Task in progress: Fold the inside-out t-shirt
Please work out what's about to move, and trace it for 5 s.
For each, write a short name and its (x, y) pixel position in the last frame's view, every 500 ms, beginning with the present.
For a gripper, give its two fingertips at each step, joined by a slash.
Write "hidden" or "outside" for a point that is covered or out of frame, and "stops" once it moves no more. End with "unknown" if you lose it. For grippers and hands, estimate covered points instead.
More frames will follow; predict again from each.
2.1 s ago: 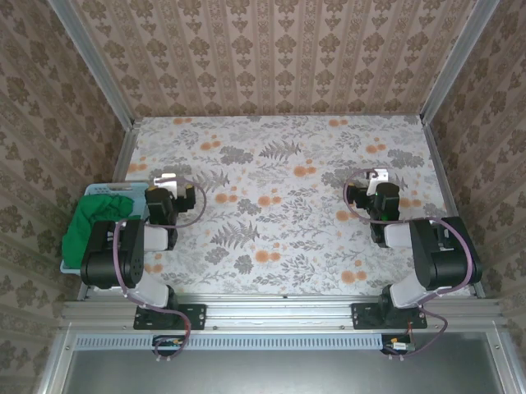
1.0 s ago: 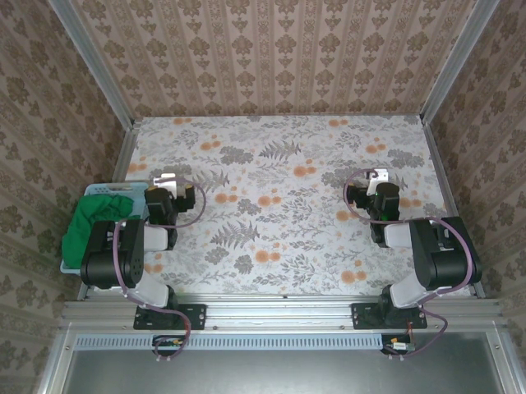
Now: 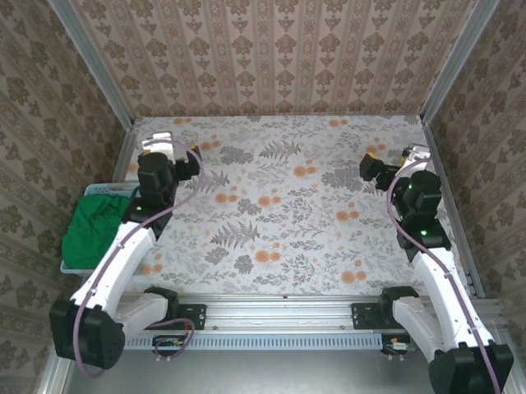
green t-shirt: (99, 231) (99, 231) (99, 231) (100, 229) (102, 227) (102, 221) (152, 165) (220, 124) (289, 183) (279, 207) (279, 207)
robot's left gripper: (157, 151)/(190, 148) (131, 204)/(156, 184) (99, 236)/(119, 211) (101, 246)/(118, 223) (111, 237)/(119, 225) (112, 216)/(113, 215) (112, 138)/(113, 137) (243, 76)/(244, 76) (259, 170)/(268, 171) (215, 198)/(237, 196) (240, 207)/(256, 209)
robot's right gripper: (369, 153)/(400, 158) (367, 174)/(393, 185) (365, 177)/(391, 187) (365, 178)/(391, 188) (364, 179)/(390, 189) (364, 179)/(390, 189) (363, 179)/(389, 189) (363, 182)/(388, 193) (355, 191)/(380, 203) (315, 216)/(341, 218) (308, 213)/(331, 214)

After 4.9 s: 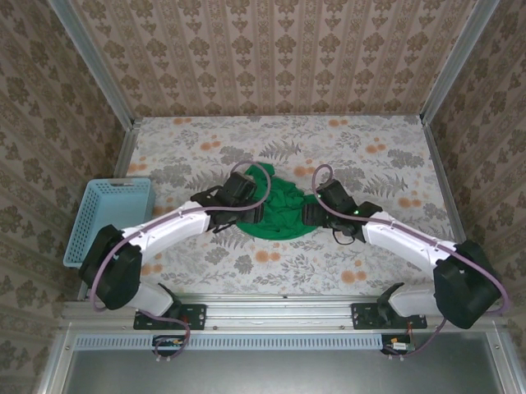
green t-shirt: (279, 207) (279, 207) (278, 206) (269, 197) (279, 224) (283, 219) (284, 216) (289, 210) (299, 202) (292, 199) (292, 199)
robot's left gripper: (238, 208)/(257, 210) (244, 205)/(251, 206) (242, 199)/(242, 199) (199, 157)/(199, 157) (220, 165)/(220, 165) (232, 175)/(253, 179) (278, 246)/(295, 264) (290, 263)/(291, 264) (245, 189)/(246, 189) (221, 190)/(229, 190) (215, 200)/(235, 199)
robot's right gripper: (308, 213)/(331, 214) (304, 213)/(325, 214) (316, 206)/(317, 206) (368, 163)/(369, 163) (356, 190)/(357, 190) (358, 182)/(358, 182) (358, 180)/(359, 181) (372, 180)/(372, 180) (395, 181)/(396, 181) (341, 176)/(343, 176) (351, 187)/(368, 192)

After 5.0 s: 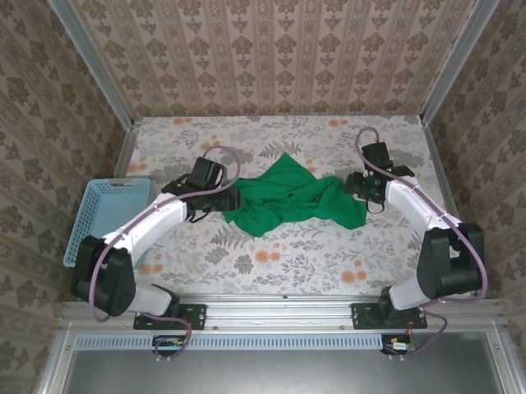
green t-shirt: (292, 199) (292, 199) (286, 189) (280, 179) (277, 172) (288, 177) (284, 196) (282, 205) (296, 201) (294, 211) (286, 225)
robot's left gripper: (216, 200)/(235, 200) (228, 207)/(242, 207) (233, 205)/(235, 205) (222, 195)/(222, 195) (145, 147)/(145, 147) (143, 146)/(143, 146) (152, 137)/(152, 137) (180, 170)/(180, 170) (139, 166)/(139, 166) (121, 137)/(121, 137) (193, 157)/(197, 155)
robot's right gripper: (351, 188)/(368, 193) (357, 193)/(375, 201) (357, 204)/(370, 211) (369, 201)/(369, 201) (435, 143)/(435, 144) (443, 149)/(444, 149) (438, 150)/(439, 150) (397, 172)/(398, 173) (464, 166)/(465, 166) (505, 148)/(506, 149) (384, 147)/(388, 149)

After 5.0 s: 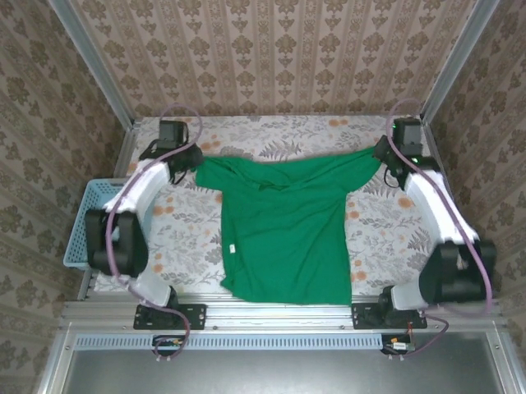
green t-shirt: (286, 225) (287, 222) (287, 222) (287, 221) (287, 215) (287, 209) (286, 209) (286, 209) (286, 206) stops
robot's left gripper: (193, 157)/(197, 155) (213, 155)/(230, 152) (246, 175)/(260, 176) (257, 175)/(259, 175) (252, 158)/(252, 158) (253, 135)/(253, 135) (251, 131)/(252, 131) (253, 131)/(253, 131) (253, 129)/(253, 128) (246, 120)/(256, 117) (214, 147)/(231, 141)
robot's right gripper: (385, 146)/(389, 148) (345, 151)/(362, 156) (298, 164)/(314, 164) (301, 167)/(303, 167) (308, 140)/(309, 140) (305, 139)/(317, 140) (297, 148)/(309, 149) (298, 153)/(299, 154) (305, 129)/(305, 129) (303, 130)/(316, 129) (317, 147)/(336, 148)

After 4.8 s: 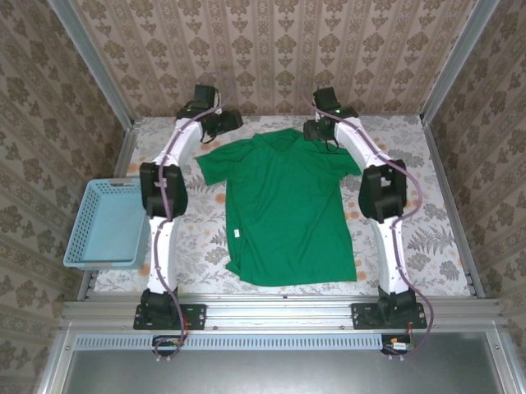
robot's left gripper: (225, 128)/(240, 123) (224, 196)/(244, 195) (253, 245)/(270, 257) (279, 267)/(288, 282) (279, 272)/(287, 288) (281, 274)/(284, 279) (285, 274)/(286, 274) (286, 272)/(287, 274) (283, 271)/(286, 278) (278, 279)/(279, 281) (280, 280)/(281, 280)
robot's right gripper: (310, 134)/(326, 133) (313, 205)/(333, 206) (330, 245)/(350, 250) (341, 241)/(362, 249) (344, 240)/(365, 249) (344, 241)/(364, 250) (342, 243)/(363, 252) (340, 244)/(360, 253) stops

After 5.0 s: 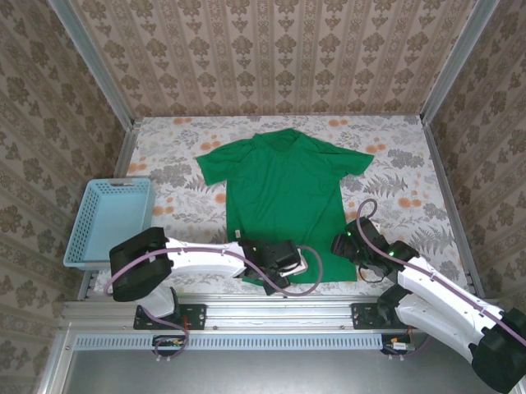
green t-shirt: (286, 202) (286, 201) (286, 200) (285, 199) (286, 193) (286, 186) (286, 172) (285, 167) (279, 185) (272, 203) (268, 218)
robot's left gripper: (280, 280)/(280, 280) (283, 265)/(284, 266) (282, 226)/(282, 227) (284, 208)/(284, 208) (286, 194)/(286, 195) (282, 175)/(282, 176) (285, 159)/(285, 159) (289, 156)/(290, 156) (263, 128)/(264, 129) (219, 126)/(219, 126) (220, 160)/(220, 160)
robot's right gripper: (337, 244)/(358, 252) (337, 245)/(358, 252) (297, 254)/(314, 249) (276, 261)/(290, 253) (271, 232)/(288, 225) (275, 203)/(296, 199) (269, 177)/(295, 177) (272, 173)/(295, 173) (284, 191)/(284, 191) (275, 211)/(275, 211) (279, 212)/(280, 212)

